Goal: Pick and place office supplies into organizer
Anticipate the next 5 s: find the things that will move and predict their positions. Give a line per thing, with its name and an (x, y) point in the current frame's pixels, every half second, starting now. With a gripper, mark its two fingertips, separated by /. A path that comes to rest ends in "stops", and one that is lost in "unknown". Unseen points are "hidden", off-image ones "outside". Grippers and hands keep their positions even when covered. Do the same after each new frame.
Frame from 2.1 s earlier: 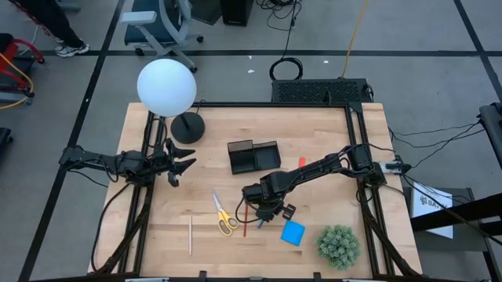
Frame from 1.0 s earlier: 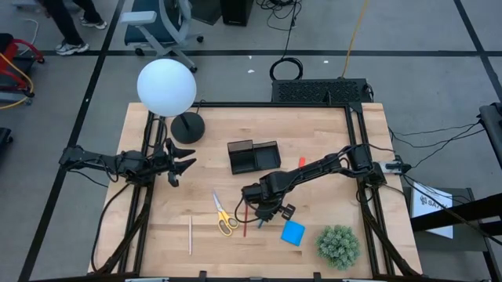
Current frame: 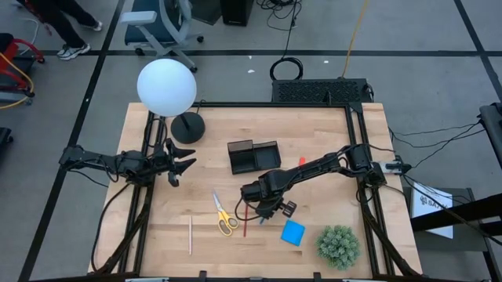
blue pen: (267, 209) (263, 205) (261, 203) stops
robot's right gripper: (272, 205)/(271, 205) (268, 202)/(268, 202) (265, 200)/(262, 198) stops

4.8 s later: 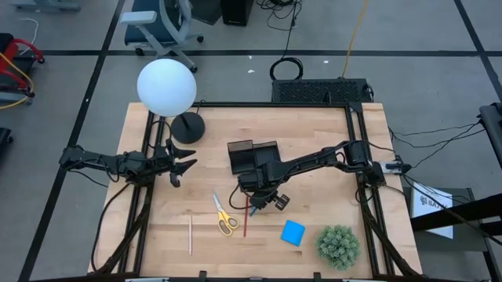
blue pen: (260, 202) (259, 201) (257, 199) (247, 190) (234, 179) (207, 163) (167, 136) (166, 136) (166, 136) (166, 136) hidden
robot's left gripper: (196, 152)/(197, 160) (196, 152)/(197, 160) (196, 152)/(197, 160) (196, 152)/(197, 160) (196, 152)/(197, 160) (196, 152)/(197, 160) (196, 154)/(198, 162) (190, 148)/(193, 155) (179, 143)/(185, 147) (170, 152)/(177, 155) (163, 150)/(171, 152)
robot's right gripper: (263, 197)/(262, 197) (264, 197)/(264, 196) (260, 195)/(260, 195) (251, 189)/(251, 188) (239, 178)/(239, 177) (234, 166)/(234, 166) (233, 168)/(233, 168) (234, 168)/(234, 168) (234, 171)/(234, 171) (237, 173)/(237, 173) (236, 177)/(236, 177)

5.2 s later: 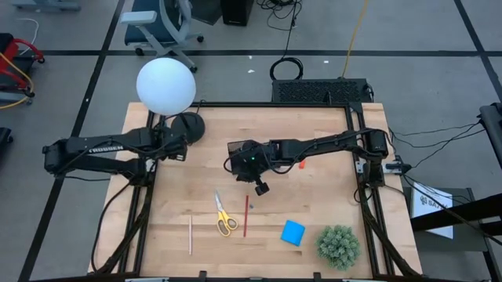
robot's left gripper: (162, 149)/(171, 151) (164, 150)/(172, 151) (163, 149)/(171, 150) (164, 150)/(172, 150) (165, 152)/(173, 152) (165, 152)/(173, 152) (166, 154)/(173, 154) (166, 154)/(173, 154) (169, 154)/(171, 154) (170, 156)/(173, 156) (172, 160)/(174, 160)

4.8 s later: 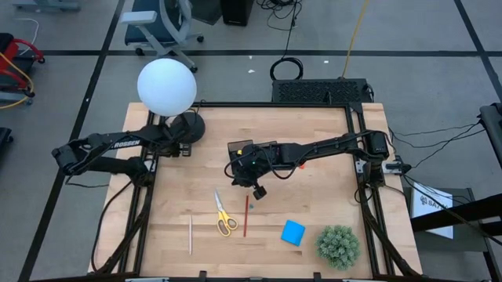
blue pen: hidden hidden hidden (192, 164) (192, 164) (192, 164) (193, 164) (194, 164) (195, 163) (197, 160) (202, 156)
robot's left gripper: (172, 158)/(174, 158) (173, 163)/(176, 164) (182, 174)/(185, 174) (182, 182)/(185, 183) (183, 179)/(186, 179) (183, 180)/(185, 181) (184, 180)/(185, 180) (185, 179)/(185, 179) (186, 178)/(186, 178) (188, 176)/(188, 176) (192, 171)/(192, 171)

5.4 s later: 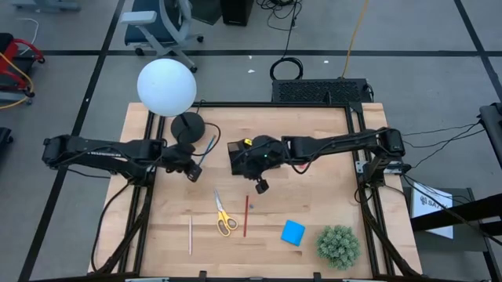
blue pen: (207, 151) (213, 148) (220, 144) stops
robot's left gripper: (198, 167)/(198, 167) (206, 163)/(206, 163) (213, 159)/(213, 159) (219, 157)/(219, 157) stops
robot's right gripper: (231, 173)/(231, 173) (233, 162)/(233, 162) (236, 153)/(236, 153) (239, 144)/(239, 143) (238, 141)/(239, 133) (232, 143)/(233, 128) (224, 142)/(225, 127) (222, 138)/(224, 124) (217, 139)/(217, 130) (216, 134)/(217, 133) (217, 134)/(217, 133)

